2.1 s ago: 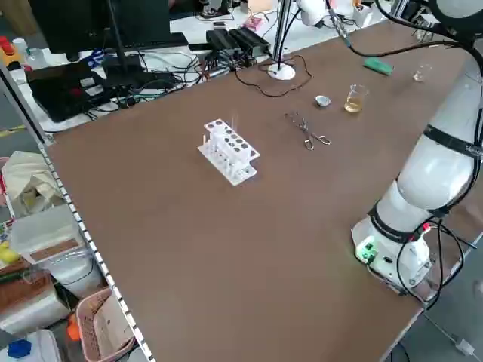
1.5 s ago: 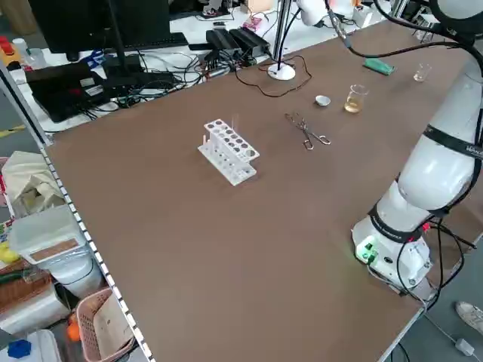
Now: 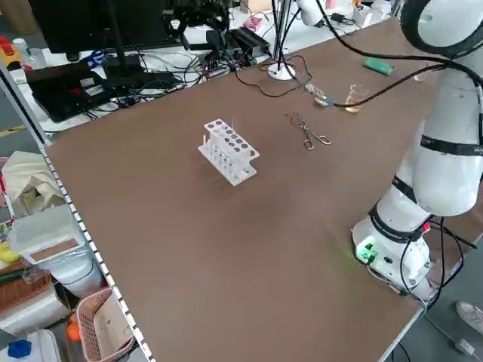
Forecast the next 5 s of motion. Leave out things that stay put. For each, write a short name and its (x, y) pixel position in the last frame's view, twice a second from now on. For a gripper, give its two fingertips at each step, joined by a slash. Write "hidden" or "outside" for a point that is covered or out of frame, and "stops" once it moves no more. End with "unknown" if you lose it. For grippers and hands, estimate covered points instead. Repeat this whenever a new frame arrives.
left gripper: (211, 37)/(229, 47) (198, 61)/(216, 75) (192, 83)/(210, 101) (209, 98)/(226, 115) (215, 104)/(232, 122) (221, 111)/(239, 128) (224, 115)/(242, 132) (226, 116)/(243, 134) (226, 116)/(243, 134) (228, 118)/(241, 131) (231, 121)/(238, 128)
right gripper: outside outside (424, 15)/(441, 21) (413, 42)/(430, 48) (412, 53)/(431, 60) (412, 65)/(431, 72) (412, 66)/(431, 73) (413, 66)/(432, 73) (415, 69)/(434, 76) stops

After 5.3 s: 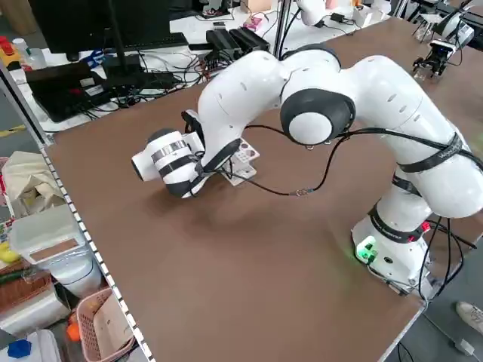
left gripper: (232, 123)/(237, 127) (232, 119)/(237, 123) (232, 116)/(236, 120) (232, 112)/(236, 116) (231, 110)/(236, 114) (231, 108)/(236, 112) (231, 106)/(235, 110) (230, 103)/(235, 107) (230, 101)/(234, 105) (230, 99)/(234, 102) (230, 97)/(235, 100)
right gripper: (413, 70)/(431, 76) (412, 70)/(429, 76) (411, 69)/(427, 77) (411, 69)/(426, 77) (410, 69)/(424, 77) (409, 70)/(422, 78) (408, 71)/(420, 78) (408, 71)/(420, 78) (408, 71)/(420, 78) (405, 70)/(417, 77) (402, 69)/(414, 76)

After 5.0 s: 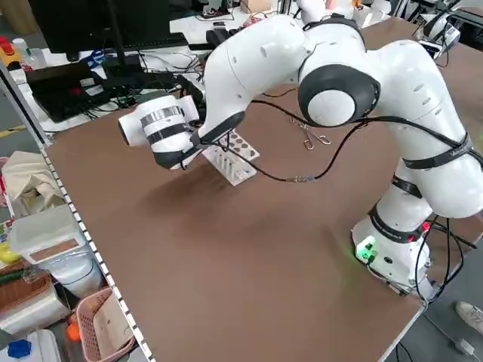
clear glass test tube: hidden (242, 106) (268, 98) (282, 93) (297, 87) (311, 83) (321, 84) (328, 87) (335, 89) (337, 91) (338, 92)
left gripper: (230, 97)/(235, 100) (242, 90)/(247, 94) (268, 84)/(272, 87) (284, 79)/(288, 83) (299, 75)/(304, 78) (314, 71)/(319, 74) (326, 74)/(331, 77) (333, 77)/(337, 80) (340, 79)/(344, 83) (342, 81)/(346, 85) (344, 83)/(347, 87)
right gripper: (402, 69)/(414, 76) (396, 64)/(408, 72) (390, 58)/(402, 66) (386, 61)/(398, 69) (383, 64)/(394, 72) (379, 66)/(391, 74) stops

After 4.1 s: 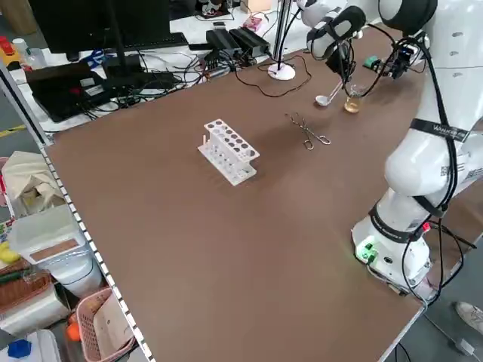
clear glass test tube: (337, 90) (338, 91) (339, 92) (340, 93) (342, 94) (343, 94) (344, 93) (345, 92) stops
left gripper: (341, 80)/(345, 84) (343, 82)/(346, 85) (344, 83)/(348, 87) (346, 85)/(349, 89) (347, 86)/(351, 90) (349, 87)/(352, 91) stops

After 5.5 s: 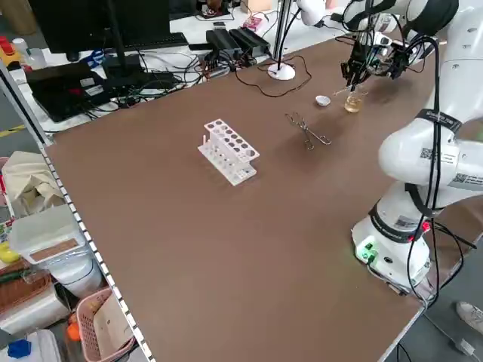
clear glass test tube: (347, 89) (348, 88) (349, 87) (349, 87) (344, 76) (323, 67) (291, 57) (263, 54) hidden hidden hidden
small glass beaker: (383, 69) (383, 69) (383, 69) (383, 69) (383, 69) (382, 69) (380, 69) hidden hidden hidden (371, 79)
left gripper: (352, 86)/(354, 90) (352, 85)/(354, 89) (353, 84)/(355, 89) (353, 84)/(355, 88) (346, 72)/(350, 76) (324, 60)/(329, 64) (293, 48)/(298, 51) (263, 43)/(268, 47) (243, 60)/(248, 64) (232, 76)/(237, 80) (226, 91)/(231, 95)
right gripper: (378, 66)/(389, 74) (378, 66)/(389, 74) (378, 66)/(389, 74) (378, 66)/(389, 74) (378, 66)/(389, 74) (377, 66)/(388, 74) (374, 66)/(386, 73) (372, 65)/(383, 73) (370, 68)/(380, 76) (368, 72)/(377, 80) (364, 78)/(373, 84)

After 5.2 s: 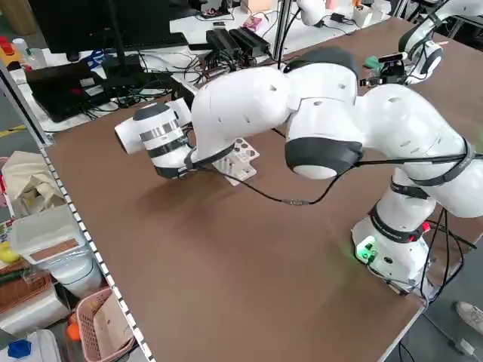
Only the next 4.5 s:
small glass beaker: (371, 79) (372, 80) (372, 81) (371, 81) (369, 81) (368, 81) (366, 81) (365, 81) stops
left gripper: (224, 97)/(229, 101) (227, 100)/(231, 103) (229, 102)/(233, 106) (231, 105)/(235, 109) (232, 108)/(236, 112) (233, 111)/(238, 115) (233, 114)/(237, 118) (232, 118)/(237, 122) (232, 121)/(236, 125) (232, 124)/(236, 128)

